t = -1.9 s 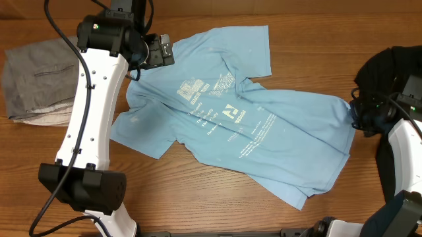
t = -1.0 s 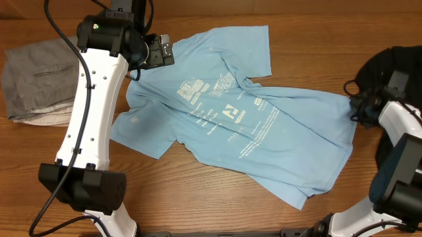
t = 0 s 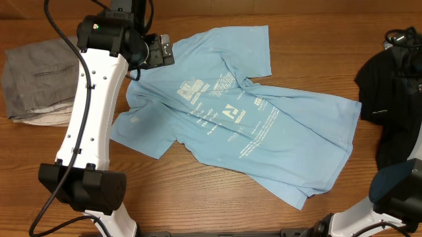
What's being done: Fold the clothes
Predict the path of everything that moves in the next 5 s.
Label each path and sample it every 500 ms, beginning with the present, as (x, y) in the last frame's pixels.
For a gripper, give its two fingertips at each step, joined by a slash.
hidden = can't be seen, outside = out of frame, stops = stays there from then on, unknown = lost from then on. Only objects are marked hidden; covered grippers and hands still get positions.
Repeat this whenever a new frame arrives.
light blue printed T-shirt: (239, 113) (239, 113) (239, 113) (239, 113) (239, 113) (236, 112) (231, 110) (225, 109) stops
robot's left gripper: (131, 65)/(166, 56) (174, 32)/(179, 32) (208, 16)/(208, 16) (192, 38)/(192, 38) (180, 44)/(180, 44) (184, 44)/(184, 44) (171, 49)/(171, 49) (133, 50)/(134, 49) (143, 7)/(151, 4) (153, 59)/(159, 58) (160, 80)/(164, 79)

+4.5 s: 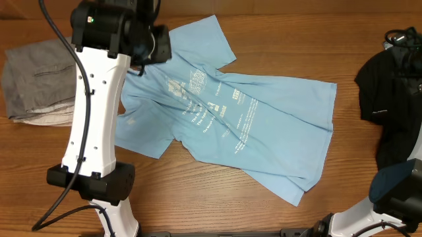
robot's left gripper: (153, 59)/(159, 58) (160, 80)/(164, 79) (147, 123)/(149, 122) (158, 135)/(162, 135) (162, 127)/(164, 127) (167, 132)/(167, 132) (160, 135)/(160, 135) (154, 138)/(154, 138) stops
robot's right gripper: (390, 48)/(409, 79) (390, 48)/(409, 79) (359, 81)/(363, 87) (312, 133)/(312, 133) (291, 186)/(292, 186) (292, 181)/(292, 181) (285, 189)/(285, 189) (281, 190)/(281, 190) (270, 209)/(270, 209) (281, 231)/(281, 231) (276, 208)/(276, 208)

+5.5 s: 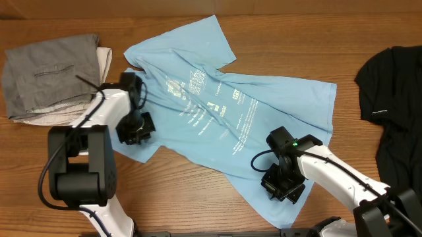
robot's left gripper: (139, 144)/(143, 142) (133, 148)/(137, 146) (133, 148)/(137, 146) (133, 147)/(137, 146) (133, 147)/(137, 146) (133, 147)/(137, 145) (135, 148)/(136, 147) (134, 104)/(137, 103) (147, 55)/(157, 53) (134, 59)/(171, 49) (134, 59)/(171, 49)
robot's right gripper: (271, 200)/(271, 200) (272, 204)/(272, 204) (285, 221)/(285, 221) (251, 197)/(251, 197) (250, 197)/(250, 197) (260, 206)/(260, 206) (268, 215)/(268, 215) (258, 166)/(261, 167) (312, 102)/(333, 126) (337, 110)/(345, 117) (316, 83)/(316, 83)

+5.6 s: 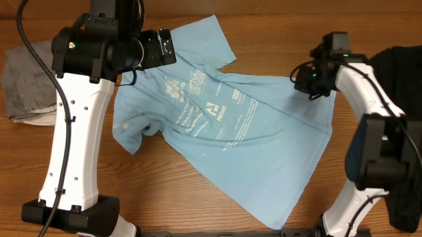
robot's left gripper: (134, 59)/(171, 49) (134, 59)/(171, 49) (134, 59)/(171, 49) (134, 59)/(171, 49) (134, 59)/(171, 49) (134, 59)/(171, 49) (134, 59)/(171, 49) (135, 64)/(161, 58) (141, 123)/(141, 123) (155, 141)/(155, 141) (145, 145)/(145, 145)
robot's right gripper: (297, 88)/(297, 88) (294, 91)/(295, 91) (299, 75)/(299, 75) (306, 69)/(307, 69) (308, 40)/(337, 51) stops

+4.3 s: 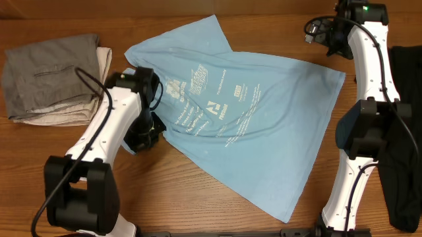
robot's left gripper: (149, 148)/(149, 148) (150, 140)/(150, 140) (141, 153)/(141, 153) (134, 152)/(134, 152) (133, 139)/(133, 139) (134, 143)/(134, 142) (127, 151)/(127, 151) (113, 153)/(113, 153) (104, 152)/(104, 151) (114, 128)/(114, 128) (151, 156)/(153, 152)

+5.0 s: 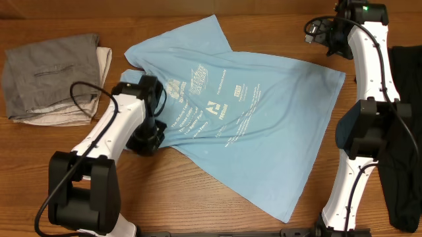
robot's left gripper: (151, 156)/(153, 152) (138, 169)/(144, 149) (141, 162)/(143, 147) (140, 153)/(141, 148) (136, 152)/(138, 144) (135, 144)/(138, 135) (136, 137)/(136, 137) (137, 126)/(137, 126) (136, 118)/(136, 117) (129, 116)/(133, 111) (131, 148)/(144, 137)

